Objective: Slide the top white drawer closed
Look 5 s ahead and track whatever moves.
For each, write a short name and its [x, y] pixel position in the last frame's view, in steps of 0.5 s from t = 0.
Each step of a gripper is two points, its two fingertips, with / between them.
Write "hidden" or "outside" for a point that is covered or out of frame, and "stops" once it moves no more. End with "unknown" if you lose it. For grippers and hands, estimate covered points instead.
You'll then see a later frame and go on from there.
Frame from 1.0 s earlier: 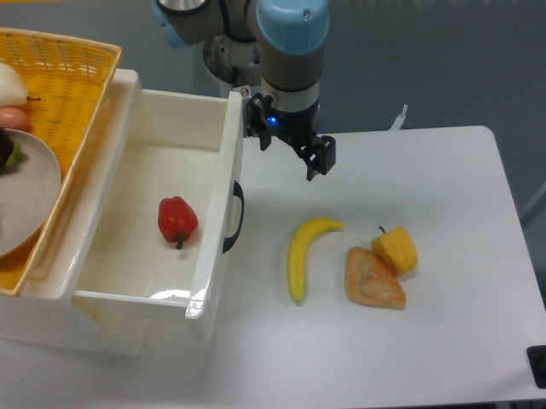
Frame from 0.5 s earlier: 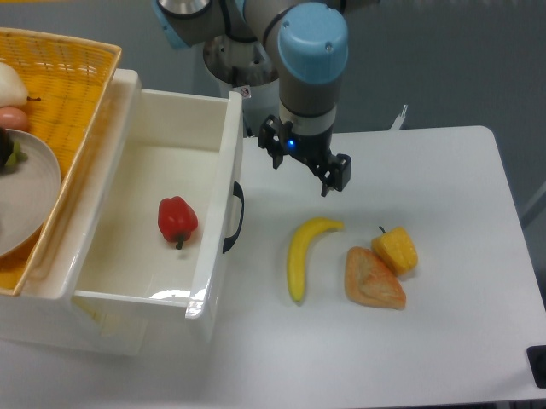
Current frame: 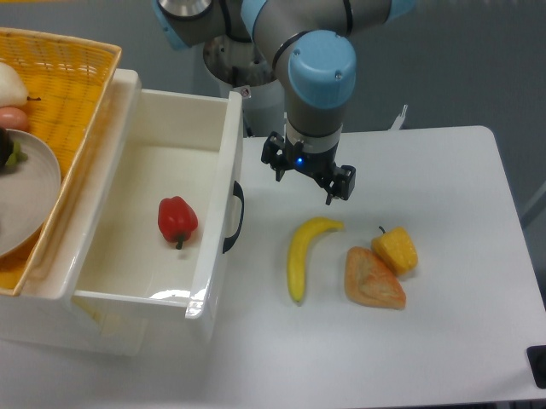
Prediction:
top white drawer: [164, 210] [164, 210] [164, 210] [164, 210] [164, 210] [164, 210] [164, 210] [161, 210] [156, 211] [149, 211] [140, 208]
red bell pepper: [177, 220] [177, 220] [177, 220] [177, 220] [177, 220] [177, 220] [177, 220] [176, 220] [170, 221] [163, 221] [154, 218]
gripper: [328, 199]/[282, 178] [331, 215]/[282, 202] [333, 230]/[285, 219] [330, 245]/[283, 233] [310, 258]/[265, 244] [306, 258]/[262, 244] [301, 260]/[256, 245] [293, 260]/[249, 245] [289, 260]/[245, 245] [283, 259]/[239, 242] [275, 255]/[231, 238]

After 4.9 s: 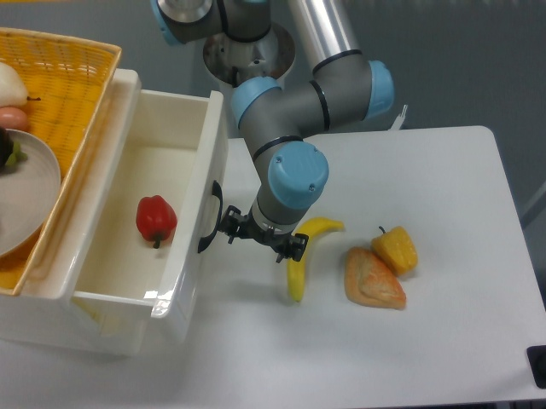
top white drawer: [142, 209] [134, 207] [121, 205] [107, 203] [97, 203] [90, 201] [85, 200] [81, 200] stops
red bell pepper: [156, 219] [145, 217] [131, 215] [117, 214] [107, 213] [99, 212] hidden hidden hidden hidden hidden
gripper: [277, 256]/[233, 239] [267, 253]/[223, 235] [256, 249]/[212, 229] [242, 249]/[198, 228] [232, 250]/[189, 227] [223, 249]/[180, 226] [219, 249]/[176, 225] [214, 248]/[171, 224] [214, 248]/[171, 223] [224, 249]/[180, 225] [264, 247]/[221, 223]

